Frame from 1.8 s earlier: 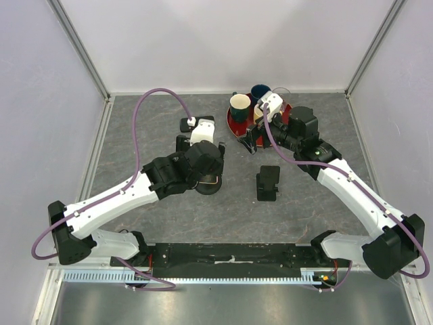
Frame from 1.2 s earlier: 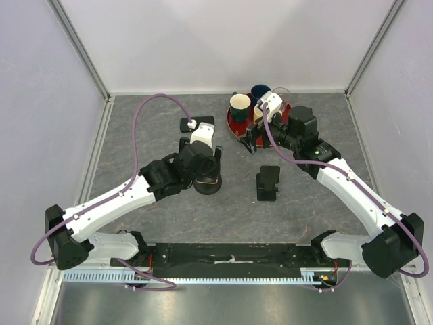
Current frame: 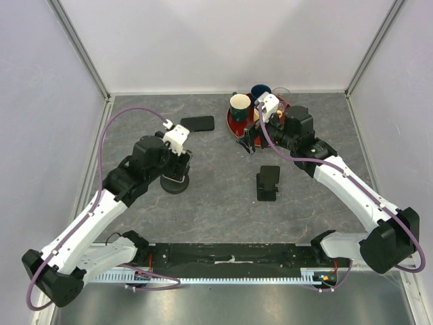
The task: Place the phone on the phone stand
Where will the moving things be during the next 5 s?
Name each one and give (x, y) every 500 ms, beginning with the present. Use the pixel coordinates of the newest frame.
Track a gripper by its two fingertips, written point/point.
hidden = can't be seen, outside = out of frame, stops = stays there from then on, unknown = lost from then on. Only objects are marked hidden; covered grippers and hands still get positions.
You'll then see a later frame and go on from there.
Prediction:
phone in cream case: (178, 166) (169, 150) (163, 135) (155, 124) (152, 126) stops
black round-base phone holder: (175, 179) (170, 164) (166, 150) (162, 140) stops
robot's left gripper: (170, 150)/(187, 161) (154, 121)/(171, 129) (157, 108)/(169, 119) (153, 110)/(165, 122) (143, 108)/(160, 120) (130, 109)/(150, 113) (167, 123)/(182, 127) (175, 132)/(188, 138) (179, 137)/(193, 143) (163, 133)/(179, 135) (166, 136)/(182, 138)
robot's right gripper: (237, 139)/(254, 123) (238, 138)/(254, 123) (238, 139)/(254, 123) (238, 140)/(254, 124) (238, 141)/(253, 125) (237, 142)/(252, 126) (239, 151)/(257, 141) (246, 157)/(266, 150) (251, 157)/(272, 151) (197, 113)/(209, 112) (196, 107)/(200, 109)

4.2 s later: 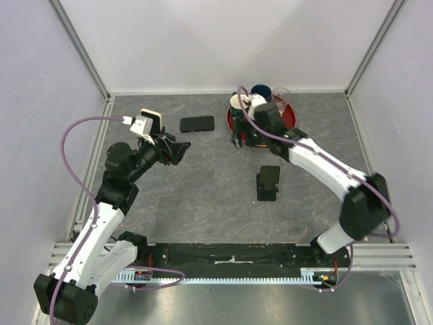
robot's left gripper: (175, 136)/(189, 142) (164, 135)/(180, 137) (166, 136)/(182, 138) (166, 136)/(182, 138) (166, 135)/(182, 138) (167, 135)/(183, 138) (174, 137)/(187, 139) (193, 107)/(205, 109) (208, 86)/(216, 86) (199, 104)/(204, 103) (202, 113)/(206, 112)
robot's right gripper: (232, 140)/(248, 135) (191, 107)/(199, 108) (199, 106)/(201, 107) (201, 113)/(202, 114) (194, 126)/(201, 126) (201, 107)/(207, 107) (204, 109)/(207, 109) (207, 98)/(213, 99) (304, 76)/(312, 80) (317, 86)/(324, 91) (321, 82)/(328, 87)

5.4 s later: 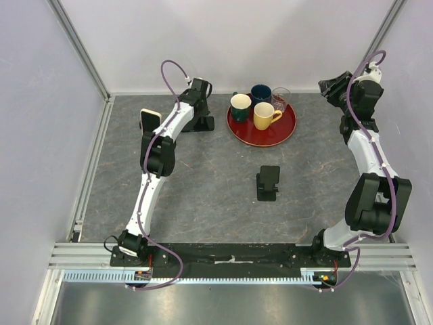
black phone: (197, 124) (196, 126) (190, 141) (189, 143) (189, 143) (189, 143) (193, 160) (196, 172) stops
robot's left gripper: (202, 115)/(204, 115) (202, 118)/(203, 118) (202, 139)/(202, 139) (194, 122)/(207, 122) (182, 122)/(195, 122) (186, 128)/(197, 128) (197, 145)/(206, 146) (204, 142)/(204, 142) (206, 157)/(206, 157) (203, 157)/(203, 157) (202, 157)/(202, 157)
robot's right gripper: (321, 82)/(328, 87) (323, 82)/(330, 87) (324, 82)/(332, 88) (325, 83)/(332, 89) (325, 82)/(332, 88) (325, 83)/(332, 88) (325, 82)/(332, 88) (296, 85)/(304, 89) (291, 85)/(299, 88) stops

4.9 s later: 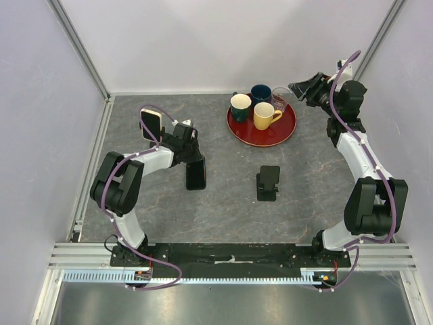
black phone: (196, 172) (196, 172) (196, 172) (196, 172) (196, 172) (196, 172) (196, 172) (195, 173) (196, 160) (196, 153) (193, 152)
robot's left gripper: (202, 158)/(202, 158) (201, 156)/(201, 156) (192, 150)/(207, 147) (187, 167)/(207, 167) (185, 173)/(205, 176) (187, 173)/(207, 175) (186, 173)/(205, 175) (188, 173)/(203, 175) (188, 156)/(204, 159) (190, 150)/(204, 158) (187, 147)/(200, 158)
robot's right gripper: (291, 85)/(299, 88) (291, 85)/(299, 88) (290, 85)/(300, 88) (280, 91)/(296, 91) (279, 95)/(296, 93) (279, 95)/(296, 93) (277, 96)/(295, 94) (277, 97)/(296, 96) (268, 139)/(284, 138) (266, 166)/(279, 163) (263, 173)/(272, 171)

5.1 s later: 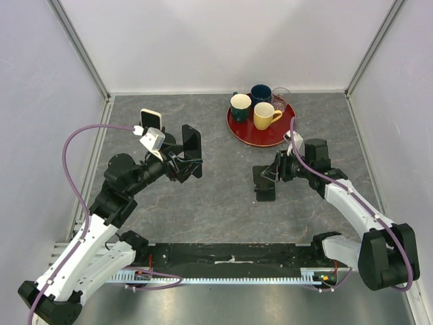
black phone: (192, 151) (185, 149) (171, 146) (164, 145) (163, 144) (168, 145) (177, 147) (185, 149) (199, 156) stops
black folding phone stand: (265, 183) (236, 176) (196, 155) (182, 145) (183, 150) (182, 154) stops
robot's left gripper: (187, 147)/(200, 158) (184, 147)/(198, 157) (159, 142)/(177, 148) (159, 141)/(176, 146) (159, 141)/(176, 145) (163, 142)/(180, 146) (168, 143)/(185, 149) (177, 146)/(193, 153) (194, 153)/(206, 163) stops
robot's right gripper: (261, 174)/(268, 173) (249, 170)/(249, 170) (194, 151)/(194, 151) (182, 142)/(182, 142) (186, 144)/(186, 144) (185, 149)/(185, 149) (180, 152)/(188, 148) (204, 136)/(218, 130) (220, 137)/(230, 132) (202, 149)/(211, 145) (203, 146)/(208, 145)

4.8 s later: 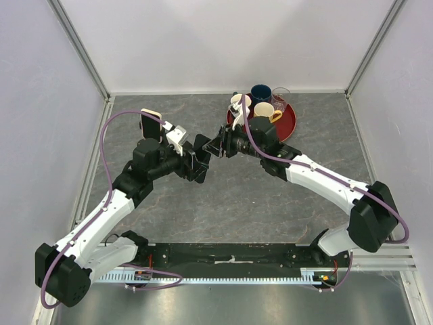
black phone: (200, 158) (196, 158) (198, 166) (225, 181) (227, 186) (217, 176) (203, 159) (188, 143) (181, 143) (177, 144) (174, 145)
robot's left gripper: (195, 155)/(207, 165) (190, 153)/(204, 163) (160, 135)/(182, 143) (205, 153)/(213, 171) (219, 170)/(218, 182) (222, 179)/(222, 179) (197, 153)/(197, 154) (175, 139)/(175, 139) (165, 141)/(165, 141) (162, 144)/(162, 144) (160, 145)/(160, 145)
robot's right gripper: (204, 147)/(211, 144) (203, 144)/(203, 144) (202, 154)/(203, 154) (224, 172)/(224, 171) (229, 179)/(229, 177) (226, 175)/(226, 174) (217, 160)/(226, 146) (205, 158)/(213, 153) (202, 159)/(206, 158) (195, 160)/(198, 160) (189, 153)/(191, 154)

